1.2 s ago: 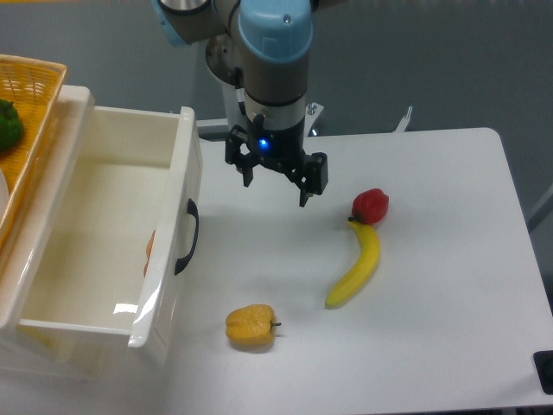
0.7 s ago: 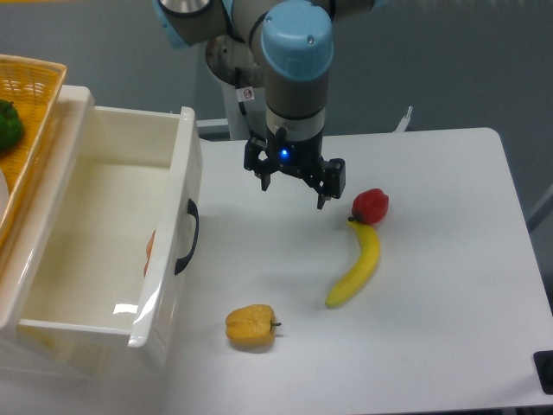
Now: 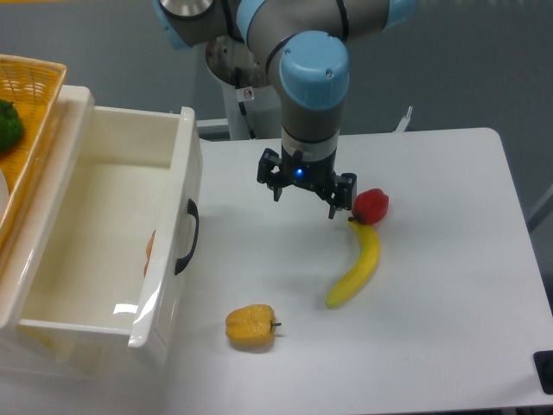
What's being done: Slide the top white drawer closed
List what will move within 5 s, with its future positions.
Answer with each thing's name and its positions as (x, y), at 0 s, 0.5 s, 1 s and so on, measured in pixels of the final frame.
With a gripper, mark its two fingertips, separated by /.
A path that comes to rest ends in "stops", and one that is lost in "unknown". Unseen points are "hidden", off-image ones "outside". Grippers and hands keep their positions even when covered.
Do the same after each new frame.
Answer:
white drawer with black handle: (111, 230) (111, 230) (111, 230) (111, 230) (111, 230) (111, 230) (111, 230) (107, 230) (99, 231) (89, 230) (79, 230)
gripper: (330, 213)/(280, 197) (335, 225)/(285, 211) (330, 238)/(281, 229) (312, 250)/(265, 240) (295, 260)/(248, 250) (279, 265)/(232, 253) (265, 267)/(219, 253) (258, 266)/(212, 252) (253, 265)/(206, 250) (242, 263)/(194, 249) (233, 262)/(185, 247)

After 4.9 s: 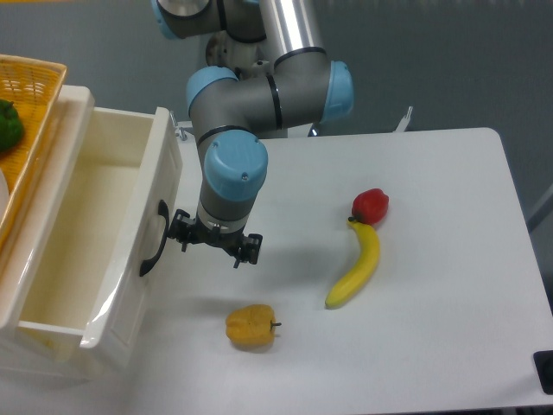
white drawer with black handle: (81, 230) (73, 228) (60, 226) (49, 225) (39, 224) (31, 223) stops
gripper: (235, 262)/(187, 247) (227, 261)/(179, 245) (212, 261)/(165, 245) (201, 260)/(153, 243) (191, 259)/(143, 242) (182, 258)/(134, 241) (179, 257)/(131, 240) (180, 257)/(132, 240) (191, 259)/(143, 243) (243, 262)/(194, 247) (309, 257)/(264, 236)

